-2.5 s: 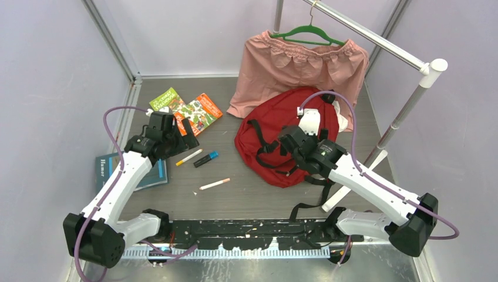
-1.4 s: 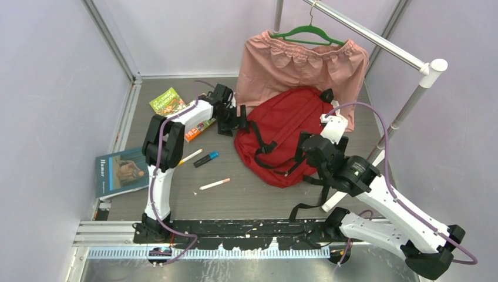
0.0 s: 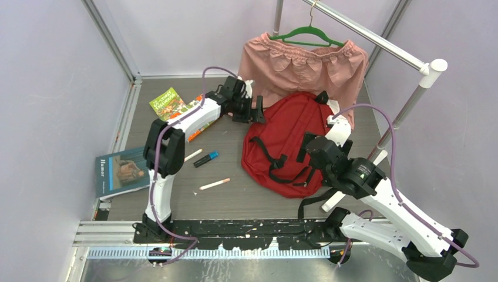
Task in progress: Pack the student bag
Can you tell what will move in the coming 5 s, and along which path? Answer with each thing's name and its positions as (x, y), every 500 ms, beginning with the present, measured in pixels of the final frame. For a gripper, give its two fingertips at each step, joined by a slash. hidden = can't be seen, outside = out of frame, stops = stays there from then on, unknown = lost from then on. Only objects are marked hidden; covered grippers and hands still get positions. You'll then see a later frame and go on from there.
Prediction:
red backpack: (288, 145) (288, 145) (259, 132) (226, 134) (246, 159) (266, 179) (268, 176) (272, 144) (261, 151) (262, 162) (264, 173)
robot's left gripper: (250, 122)/(265, 123) (270, 122)/(270, 122) (260, 106)/(260, 106) (234, 116)/(235, 116) (267, 144)/(267, 145) (280, 158)/(280, 159) (281, 160)/(281, 161) (277, 114)/(277, 117) (243, 126)/(256, 133) (223, 120)/(241, 123) (208, 165)/(226, 161)
robot's right gripper: (302, 150)/(328, 155) (303, 151)/(329, 157) (313, 147)/(338, 156) (309, 143)/(332, 151) (280, 116)/(304, 127) (267, 118)/(290, 131) (283, 145)/(286, 146) (289, 99)/(291, 99) (278, 163)/(295, 170) (284, 156)/(308, 158) (298, 138)/(323, 142)

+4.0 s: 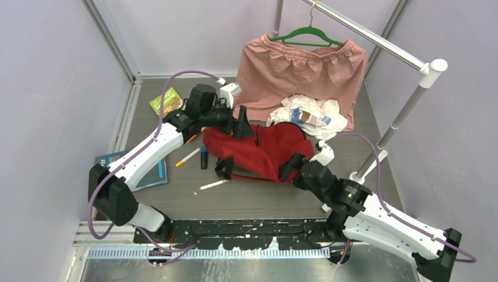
red backpack: (261, 151) (263, 162) (264, 174) (268, 171) (274, 164) (286, 137) (284, 148) (283, 148) (281, 150) (279, 150) (275, 151)
white pen with peach cap: (215, 184) (216, 184) (217, 184) (219, 182) (220, 179) (222, 172) stops
robot's left gripper: (241, 126)/(254, 132) (222, 122)/(241, 125) (208, 166)/(226, 162) (222, 173)/(232, 170) (238, 150)/(238, 150) (270, 103)/(270, 103) (267, 106)/(282, 109) (223, 138)/(242, 141) (203, 144)/(222, 143) (211, 157)/(226, 159) (212, 161)/(229, 162)
robot's right gripper: (279, 167)/(297, 174) (284, 156)/(307, 158) (299, 138)/(324, 142) (311, 153)/(315, 154) (323, 145)/(323, 145) (315, 156)/(316, 156) (306, 166)/(325, 174) (299, 175)/(309, 179) (254, 182)/(264, 183) (285, 170)/(301, 174) (249, 183)/(268, 184)

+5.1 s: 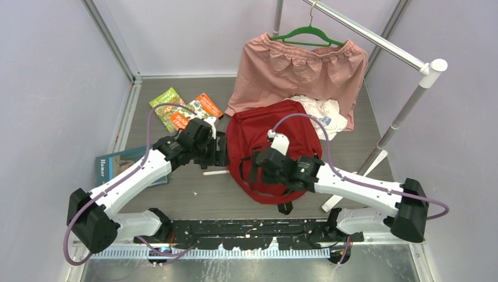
robot's left gripper: (213, 161)/(229, 162) (249, 174)/(263, 180) (252, 184)/(266, 188) (253, 187)/(266, 191) (239, 175)/(255, 181) (248, 162)/(264, 174) (261, 166)/(275, 178) (270, 165)/(270, 165) (262, 154)/(262, 154) (254, 145)/(254, 145) (256, 137)/(258, 137)
robot's right gripper: (251, 175)/(272, 175) (293, 176)/(311, 183) (290, 179)/(300, 185) (293, 152)/(293, 152) (295, 132)/(295, 132) (295, 131)/(295, 131) (295, 131)/(295, 132) (295, 132)/(295, 132) (296, 138)/(297, 139) (293, 137)/(305, 143) (297, 142)/(301, 144)

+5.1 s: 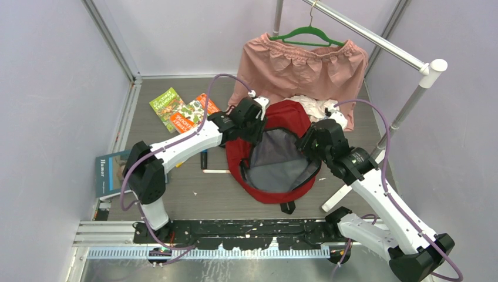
robot's left gripper: (254, 137)/(261, 139) (241, 132)/(259, 139) (241, 137)/(258, 144) (204, 141)/(222, 142) (168, 153)/(189, 151) (156, 162)/(176, 160) (157, 161)/(176, 159) (155, 162)/(174, 160) (155, 164)/(173, 162) stops
robot's right gripper: (297, 143)/(302, 145) (291, 142)/(303, 147) (283, 143)/(294, 147) (262, 161)/(274, 162) (261, 162)/(274, 163) (261, 161)/(275, 162) (262, 161)/(275, 162) (262, 161)/(276, 162) (264, 163)/(278, 164) stops

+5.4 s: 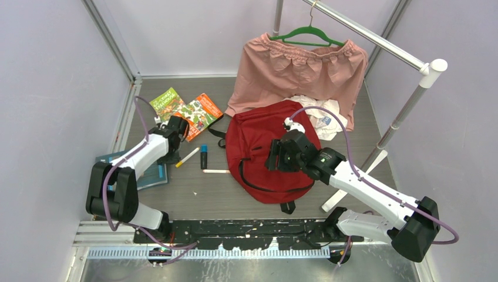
large blue book: (131, 169) (131, 169) (131, 169) (131, 169) (131, 169) (129, 170) (136, 166) (163, 149) (201, 157) (217, 163) (214, 166)
robot's left gripper: (161, 164)/(168, 163) (165, 160)/(166, 160) (153, 159)/(174, 154) (148, 163)/(171, 162) (152, 161)/(168, 160) (155, 160)/(161, 160) (164, 157)/(164, 157) (193, 140)/(193, 140) (231, 148)/(232, 148) (233, 143)/(253, 151) (195, 144)/(217, 145)
robot's right gripper: (266, 164)/(280, 165) (265, 165)/(280, 166) (264, 166)/(278, 167) (264, 166)/(278, 167) (264, 166)/(278, 167) (264, 166)/(279, 167) (264, 167)/(278, 167) (264, 166)/(278, 167) (266, 163)/(280, 164) (272, 156)/(286, 158) (251, 172)/(268, 176)

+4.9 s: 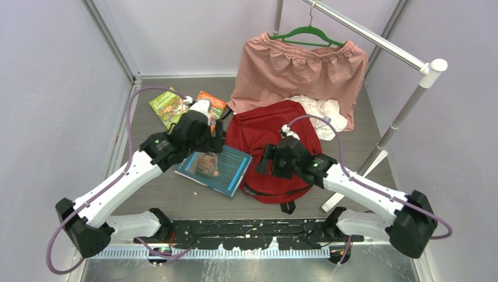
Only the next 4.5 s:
robot's left gripper: (202, 139)/(223, 142) (185, 174)/(203, 170) (186, 172)/(204, 168) (188, 171)/(205, 166) (191, 173)/(207, 168) (192, 172)/(208, 167) (184, 171)/(201, 166) (180, 172)/(198, 166) (178, 164)/(196, 159) (175, 167)/(193, 160)
robot's right gripper: (256, 170)/(272, 173) (242, 172)/(260, 176) (237, 167)/(255, 171) (235, 161)/(252, 167) (231, 156)/(247, 162) (233, 159)/(248, 165) (235, 158)/(250, 162) (238, 168)/(253, 173) (237, 164)/(251, 168) (236, 169)/(248, 177)

